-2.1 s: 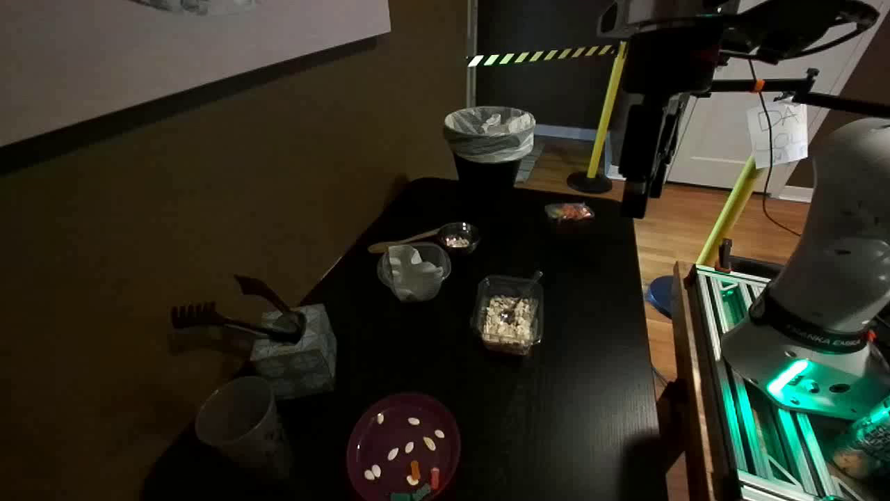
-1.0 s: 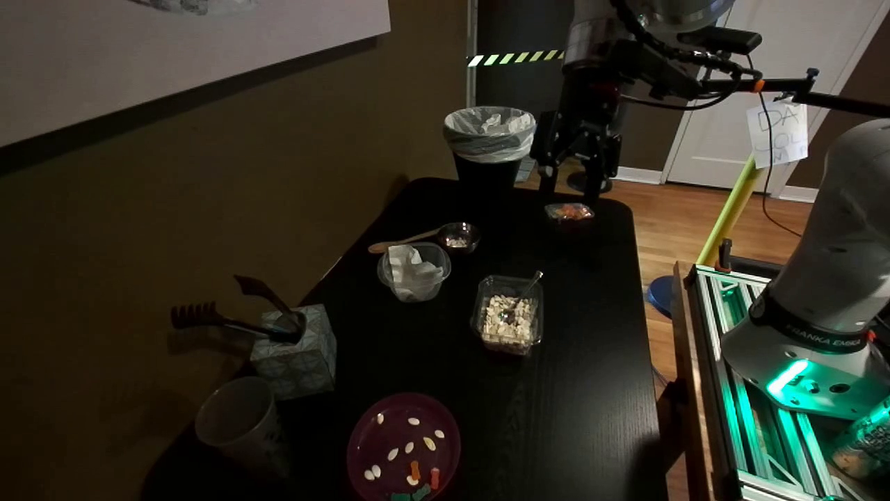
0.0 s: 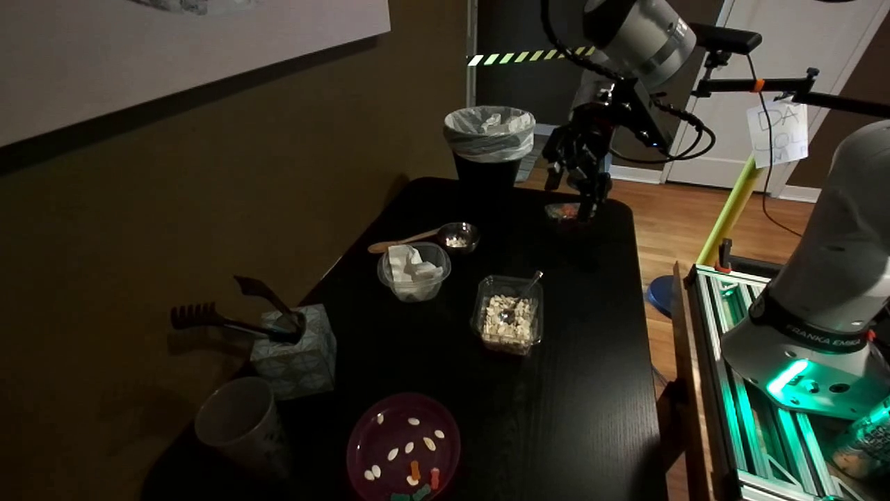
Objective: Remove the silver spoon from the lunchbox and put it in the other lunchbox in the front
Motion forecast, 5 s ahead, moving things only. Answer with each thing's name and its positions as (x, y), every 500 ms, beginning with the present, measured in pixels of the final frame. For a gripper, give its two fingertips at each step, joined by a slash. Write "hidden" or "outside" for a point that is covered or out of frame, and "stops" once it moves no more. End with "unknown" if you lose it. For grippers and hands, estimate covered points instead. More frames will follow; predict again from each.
gripper: (583, 221)/(554, 193) (576, 224)/(546, 196) (533, 221)/(511, 185) (531, 219)/(511, 184) (529, 212)/(518, 179) (541, 222)/(532, 195) (538, 223)/(531, 198) (537, 227)/(537, 213) (555, 254)/(551, 246) (557, 263)/(551, 254) (553, 275)/(543, 265)

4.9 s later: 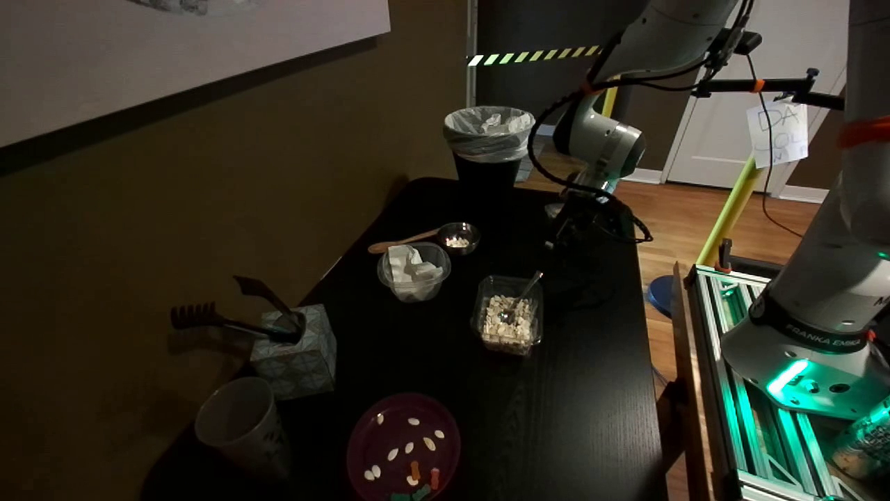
gripper: (554, 271)/(545, 261) (548, 281)/(536, 271) (544, 282)/(531, 271) (548, 278)/(532, 264) (545, 276)/(529, 261) (545, 280)/(528, 263) (542, 282)/(527, 267) (538, 281)/(525, 269) (535, 281)/(524, 271) (533, 278)/(521, 268) (531, 277)/(518, 265)

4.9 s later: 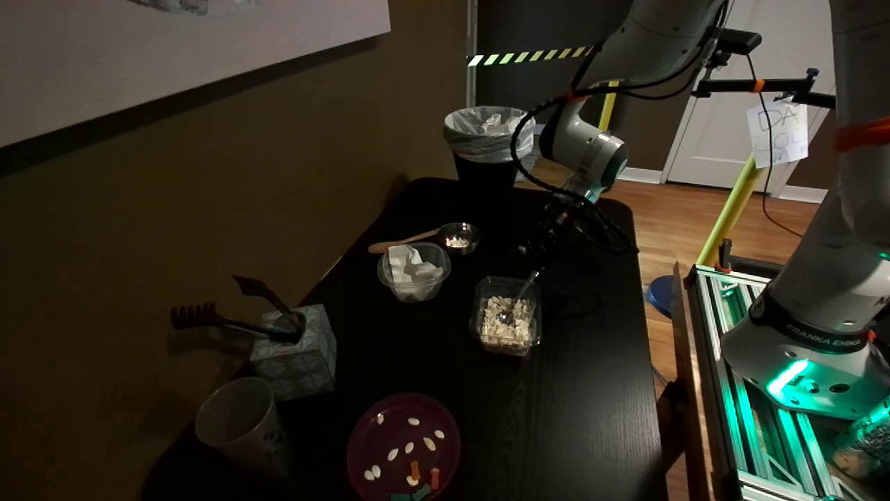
silver spoon: (517, 299) (517, 299) (517, 299) (517, 299) (517, 299) (517, 299) (517, 298) (518, 296) (522, 283) (524, 263) (524, 256)
clear square lunchbox with seeds: (506, 316) (506, 316) (506, 316) (506, 316) (506, 316) (506, 316) (506, 316) (506, 316) (508, 313) (511, 303) (510, 289)
gripper: (531, 277)/(518, 265) (530, 277)/(517, 265) (528, 276)/(515, 265) (528, 277)/(515, 267) (530, 278)/(518, 269) (538, 282)/(528, 276) (538, 282)/(529, 276) (532, 280)/(531, 279) (540, 262)/(539, 261) (539, 241)/(539, 240) (538, 239)/(537, 239)

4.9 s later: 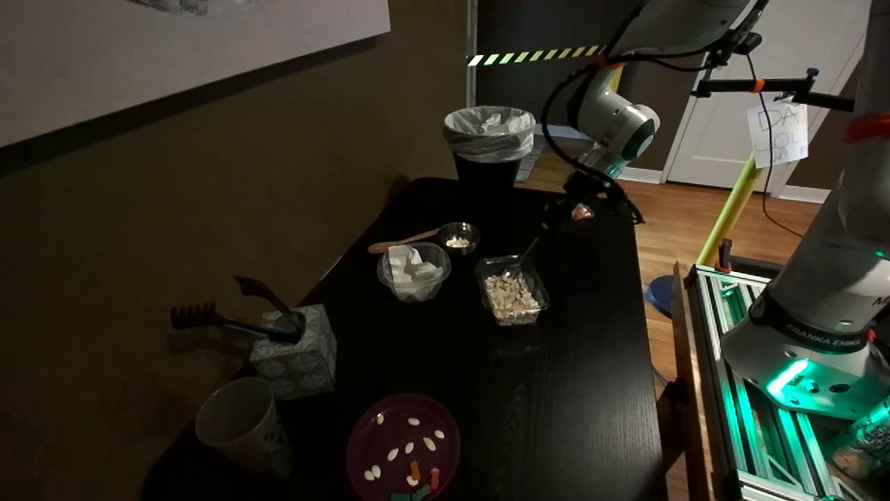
silver spoon: (524, 255) (523, 260) (525, 263) (526, 267) (524, 262) (519, 250) (514, 238) (504, 228) (491, 220) (472, 218) (443, 216)
gripper: (539, 239)/(539, 238) (537, 251)/(536, 251) (549, 281)/(549, 282) (564, 283)/(563, 283) (572, 271)/(572, 271) (575, 258)/(575, 257) (553, 246)/(553, 245) (539, 233)/(538, 231) (526, 232)/(526, 231) (501, 233)/(501, 231) (464, 237)/(463, 236)

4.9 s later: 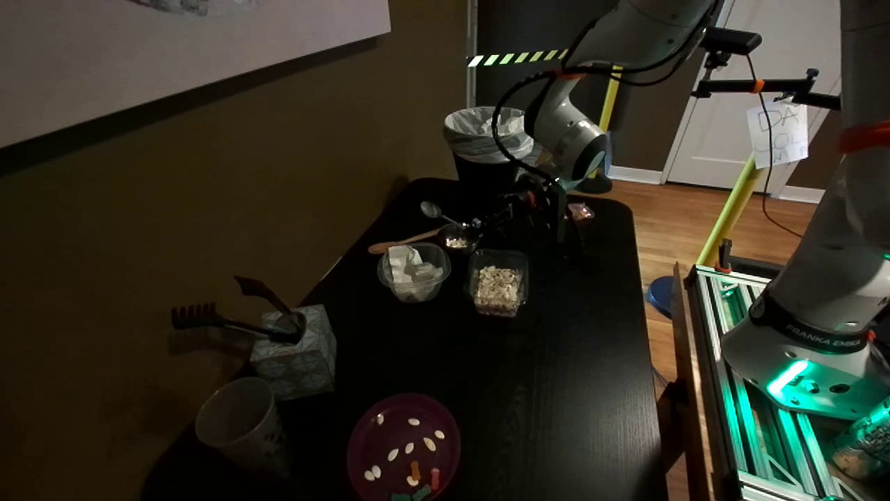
silver spoon: (444, 217) (440, 206) (432, 202) (416, 208) (411, 224) (414, 246) (420, 254) (423, 256) (423, 256) (424, 253) (415, 225)
gripper: (468, 239)/(467, 238) (455, 227)/(454, 226) (445, 222)/(445, 221) (424, 245)/(423, 245) (425, 247)/(424, 248) (440, 270)/(438, 271) (452, 286)/(451, 287) (455, 279)/(454, 280) (448, 275)/(447, 276) (452, 277)/(451, 278) (433, 244)/(432, 244)

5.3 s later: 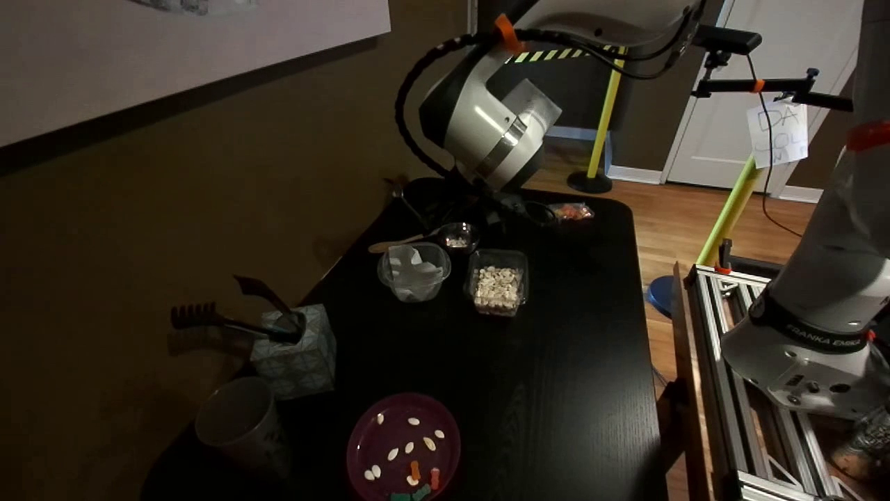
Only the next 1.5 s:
silver spoon: (409, 209) (392, 202) (403, 228) (397, 227)
gripper: (425, 232)/(423, 233) (409, 231)/(408, 231) (418, 254)/(417, 254) (424, 262)/(415, 265)

